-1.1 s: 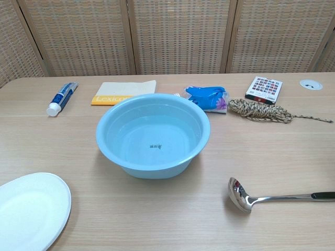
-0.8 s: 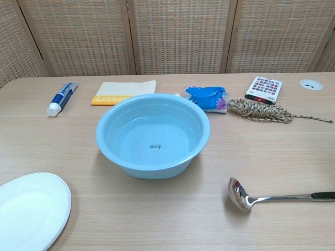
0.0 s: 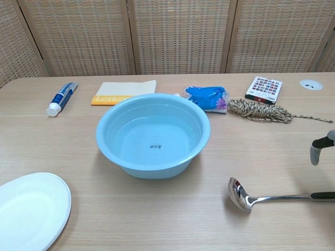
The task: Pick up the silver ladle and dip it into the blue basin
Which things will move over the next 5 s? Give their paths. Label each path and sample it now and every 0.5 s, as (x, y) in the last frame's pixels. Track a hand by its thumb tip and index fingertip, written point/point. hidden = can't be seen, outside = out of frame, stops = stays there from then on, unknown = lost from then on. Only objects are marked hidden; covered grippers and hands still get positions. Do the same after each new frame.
silver ladle with black handle: (282, 198) (282, 198) (282, 198) (282, 197) (282, 197) (283, 197) (284, 199) (285, 202) (278, 170) (251, 125) (205, 98)
five-fingered robot hand: (334, 183)/(315, 163) (324, 196)/(317, 177) (321, 200)/(315, 186) (320, 202)/(314, 189) (317, 202)/(312, 191) (318, 202)/(312, 192) (323, 197)/(316, 187) (328, 184)/(319, 175) (319, 152)/(309, 143) (286, 107)/(278, 100) (236, 79)/(230, 73)

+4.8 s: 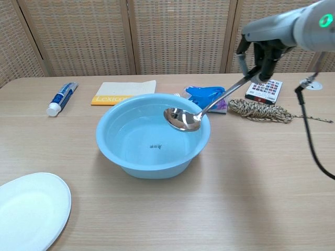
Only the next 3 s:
silver ladle with black handle: (219, 99) (184, 96) (182, 107) (180, 112) (175, 128) (179, 115) (190, 94)
five-fingered robot hand: (252, 79)/(245, 74) (213, 78)/(207, 72) (206, 85)/(199, 79) (198, 96)/(191, 93) (202, 110)/(195, 104) (207, 97)/(202, 91) (217, 78)/(212, 73)

